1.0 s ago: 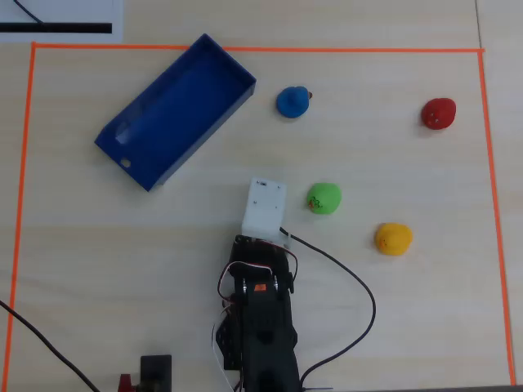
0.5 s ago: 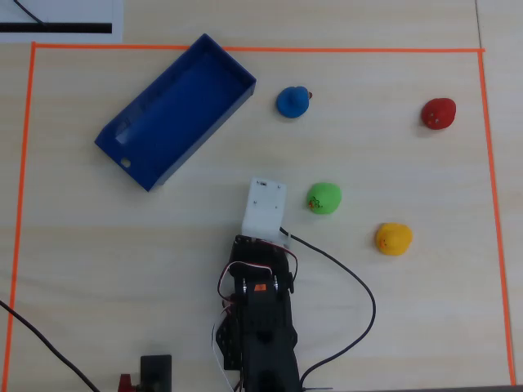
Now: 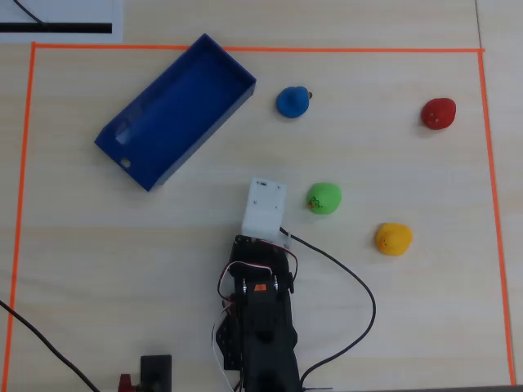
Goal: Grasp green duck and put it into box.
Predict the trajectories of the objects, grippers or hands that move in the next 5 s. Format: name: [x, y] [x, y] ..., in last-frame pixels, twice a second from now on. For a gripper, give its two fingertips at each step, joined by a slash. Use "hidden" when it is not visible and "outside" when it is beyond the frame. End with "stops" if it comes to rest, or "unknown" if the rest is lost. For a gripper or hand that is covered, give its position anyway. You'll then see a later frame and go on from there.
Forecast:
gripper: [254, 242]/[252, 242] [254, 242]/[252, 242] [254, 242]/[252, 242] [252, 242]/[249, 242] [246, 243]/[241, 242] [264, 242]/[264, 242] [321, 185]/[282, 166] [358, 193]/[321, 174] [336, 210]/[301, 193] [337, 201]/[303, 184] [340, 199]/[335, 197]

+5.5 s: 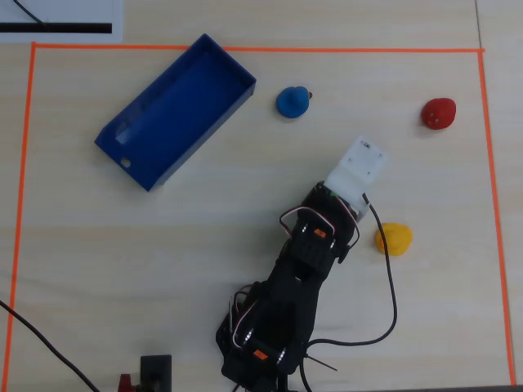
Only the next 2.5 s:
green duck: [325, 198] [229, 132] [194, 105] [185, 109] stops
gripper: [337, 191]/[333, 188] [245, 124]/[241, 120] [202, 97]/[198, 94] [198, 104]/[174, 88] [251, 132]/[251, 132] [257, 200]/[257, 200]

